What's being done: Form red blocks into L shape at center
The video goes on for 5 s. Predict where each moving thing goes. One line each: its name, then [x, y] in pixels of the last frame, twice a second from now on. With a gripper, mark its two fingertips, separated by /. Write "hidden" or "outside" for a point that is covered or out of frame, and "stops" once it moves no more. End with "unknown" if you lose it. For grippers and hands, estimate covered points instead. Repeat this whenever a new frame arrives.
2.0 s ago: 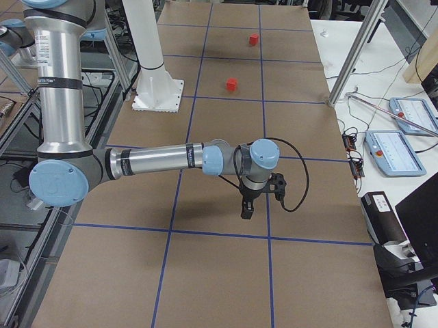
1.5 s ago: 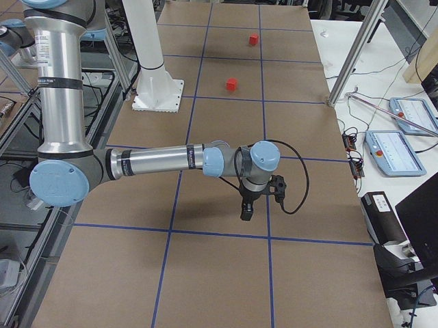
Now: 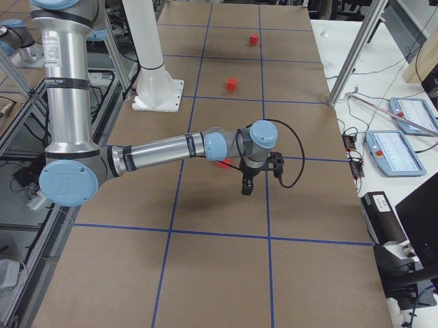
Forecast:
red block: [224, 162] [224, 162] [224, 162] [224, 162] [224, 162] [224, 161] [225, 155] [233, 123] [230, 105] [229, 98] [227, 91]
robot's right gripper: [244, 170]/[244, 191] [237, 153]/[233, 170] [230, 149]/[225, 164] [226, 149]/[221, 163] [227, 150]/[223, 164] [226, 154]/[222, 166] [226, 149]/[224, 158] [233, 116]/[231, 124] [230, 93]/[228, 100] [228, 87]/[226, 94] [228, 87]/[226, 93]

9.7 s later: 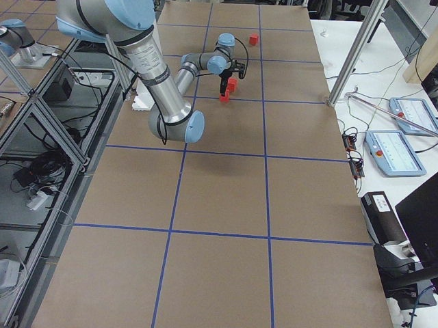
red block: [231, 85] hidden hidden hidden hidden [231, 85] [232, 85] [233, 85] [236, 86] [240, 87] [241, 89]
robot's left gripper: outside [246, 6]/[245, 10] [244, 36]/[243, 41] [237, 62]/[234, 68] [234, 73]/[230, 80] [233, 76]/[229, 84] [232, 79]/[228, 87] [231, 82]/[229, 87] [236, 77]/[234, 82] [239, 78]/[238, 84] [239, 87]/[239, 92]
robot's right gripper: [226, 85]/[223, 96] [239, 87]/[234, 100] [251, 109]/[247, 123] [254, 130]/[251, 145] [253, 134]/[251, 149] stops

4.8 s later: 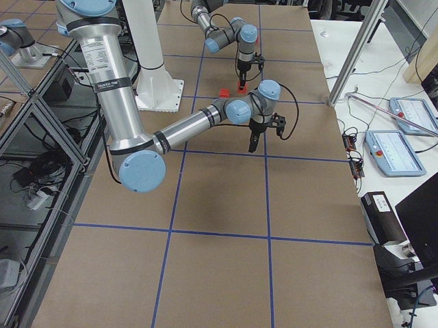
red block: [242, 87] [239, 91] [237, 94] stops
robot's left gripper: [240, 84]/[240, 90] [236, 89]/[236, 95] stops

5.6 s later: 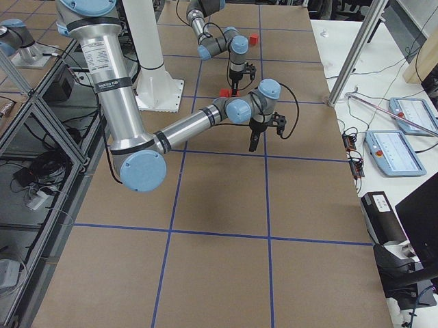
robot's left gripper: [233, 91]/[233, 97] [233, 91]/[233, 97] [233, 91]/[233, 97] [233, 91]/[233, 97] [232, 90]/[232, 96] [231, 91]/[231, 96] [230, 91]/[230, 97] [230, 91]/[229, 97] [230, 91]/[229, 97] [229, 89]/[228, 98] [229, 83]/[228, 92]

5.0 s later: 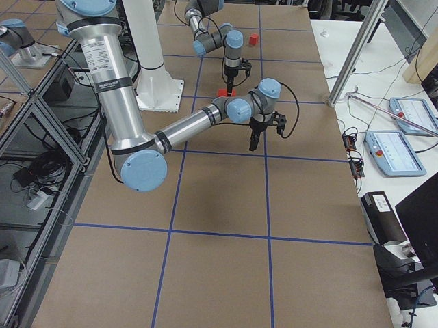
red block: [253, 40] [253, 40] [253, 40] [253, 40] [253, 40] [253, 40] [253, 40] [251, 43] [243, 54] [234, 64] [229, 72]
robot's left gripper: [229, 84]/[228, 93] [230, 62]/[228, 70] [240, 36]/[236, 43] [257, 23]/[252, 29] [262, 26]/[256, 33] [259, 31]/[254, 37] [257, 34]/[252, 40] [256, 37]/[253, 40] [252, 40]/[253, 44] [231, 62]/[237, 65] [226, 74]/[234, 76]

